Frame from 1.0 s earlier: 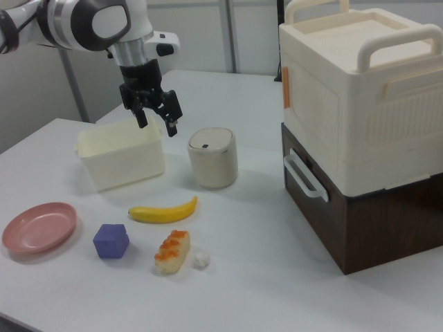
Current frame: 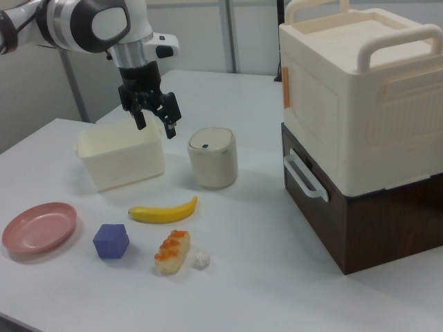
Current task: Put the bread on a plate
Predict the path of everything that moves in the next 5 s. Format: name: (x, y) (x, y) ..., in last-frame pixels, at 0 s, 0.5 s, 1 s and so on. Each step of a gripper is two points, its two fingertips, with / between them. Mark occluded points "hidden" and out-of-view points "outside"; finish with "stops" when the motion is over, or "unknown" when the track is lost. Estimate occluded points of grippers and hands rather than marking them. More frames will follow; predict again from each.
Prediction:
bread roll with orange topping: (172, 251) (172, 251) (172, 251) (172, 251) (172, 251) (172, 251) (172, 249) (171, 248) (157, 242) (115, 226) (73, 210)
gripper: (172, 137)/(145, 129) (171, 139)/(144, 132) (162, 151)/(134, 147) (160, 159)/(131, 156) (165, 198)/(137, 193) (167, 219)/(138, 215) (188, 241)/(161, 238) (189, 246)/(167, 244) (177, 232)/(171, 232) (127, 183)/(124, 183) (55, 179)/(52, 179)

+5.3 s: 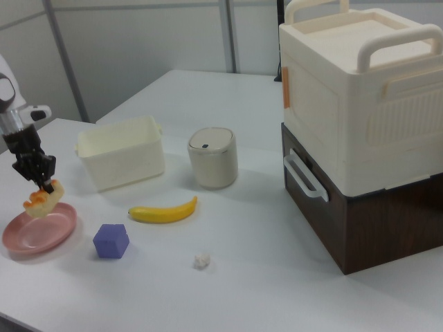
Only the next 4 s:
bread roll with orange topping: (44, 199) (44, 208) (45, 217) (45, 221) stops
gripper: (49, 192)/(47, 192) (44, 204)/(41, 205) (50, 188)/(27, 193) (94, 148)/(71, 147) (147, 146)/(123, 138) (166, 140)/(139, 132) (164, 141)/(137, 134) (159, 144)/(133, 136) (161, 140)/(134, 132)

